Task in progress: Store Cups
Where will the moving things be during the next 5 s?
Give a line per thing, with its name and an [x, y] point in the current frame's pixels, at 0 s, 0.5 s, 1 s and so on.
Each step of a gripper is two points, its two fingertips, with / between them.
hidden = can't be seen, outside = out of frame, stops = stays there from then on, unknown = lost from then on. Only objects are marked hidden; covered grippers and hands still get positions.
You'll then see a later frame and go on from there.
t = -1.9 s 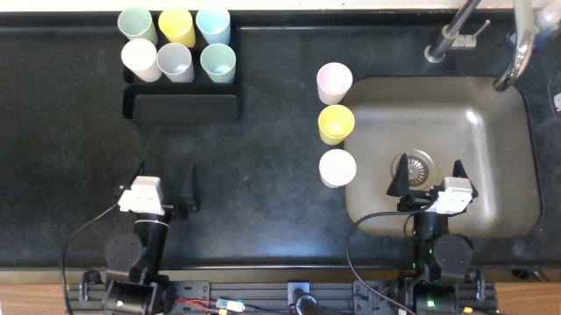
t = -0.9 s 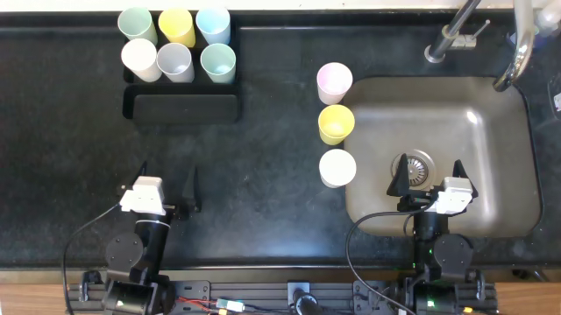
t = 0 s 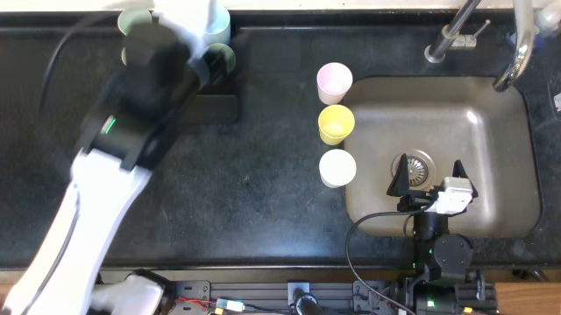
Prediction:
pink cup: [334, 83] [334, 83] [334, 83] [333, 83] [286, 61] [215, 72] [141, 92] [143, 91] [140, 94] [138, 95] [136, 97]
left gripper: [195, 13]/[244, 31] [280, 63]/[330, 70] [283, 74]/[330, 81] [311, 82]/[323, 83] [266, 61]/[271, 62] [197, 72]/[202, 72] [126, 93]/[131, 90] [128, 93]/[133, 90] [125, 95]/[131, 93] [121, 96]/[132, 91] [93, 80]/[131, 66]

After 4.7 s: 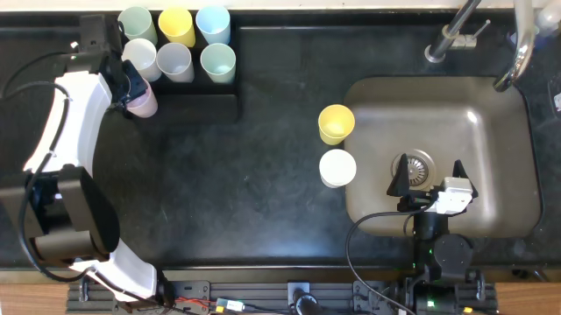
yellow cup: [336, 124] [336, 124] [336, 124] [336, 124] [332, 117] [286, 100] [183, 86] [174, 89] [174, 94] stops
left gripper: [111, 101]/[139, 90] [82, 66]/[125, 51] [271, 84]/[319, 94] [301, 107]/[322, 114] [316, 114]/[321, 118] [271, 101]/[276, 104] [172, 94]/[177, 98] [163, 97]/[168, 101] [163, 101]/[168, 104] [161, 102]/[166, 104] [157, 101]/[169, 104]

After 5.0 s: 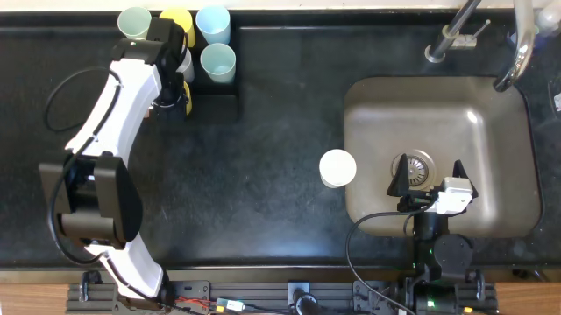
left gripper: [157, 101]/[169, 104] [141, 98]/[180, 105] [92, 22]/[147, 31] [102, 91]/[163, 96] [113, 129]/[173, 131] [124, 145]/[181, 147] [136, 161]/[188, 163] stops
right gripper: [404, 153]/[458, 159] [404, 153]/[458, 159] [404, 153]/[458, 159] [404, 153]/[458, 159] [404, 153]/[458, 159] [404, 153]/[458, 159] [404, 153]/[458, 159] [404, 153]/[458, 159] [383, 148]/[436, 148] [360, 140]/[394, 143] [340, 170]/[383, 174]

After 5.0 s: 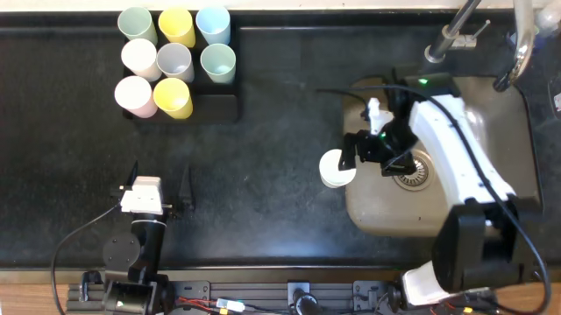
white cup: [337, 168] [338, 165] [331, 150] [282, 86] [247, 59] [237, 75] [226, 90] [221, 100] [221, 104] [217, 99] [216, 98]
right gripper: [340, 170]/[383, 174] [345, 166]/[361, 169] [340, 151]/[346, 154] [291, 90]/[296, 93] [255, 64]/[260, 67] [246, 79]/[251, 82] [236, 94]/[241, 97] [232, 104]/[237, 105] [230, 107]/[237, 110] [220, 105]/[243, 115] [251, 59]/[287, 79]

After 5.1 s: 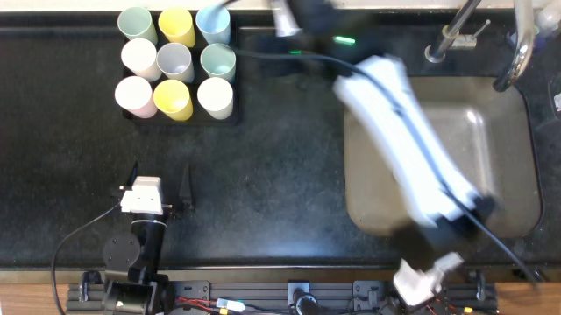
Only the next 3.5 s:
right gripper: [259, 48]/[298, 70] [354, 164]/[379, 143] [362, 151]/[415, 138] [366, 157]/[417, 148] [368, 161]/[418, 154] stops

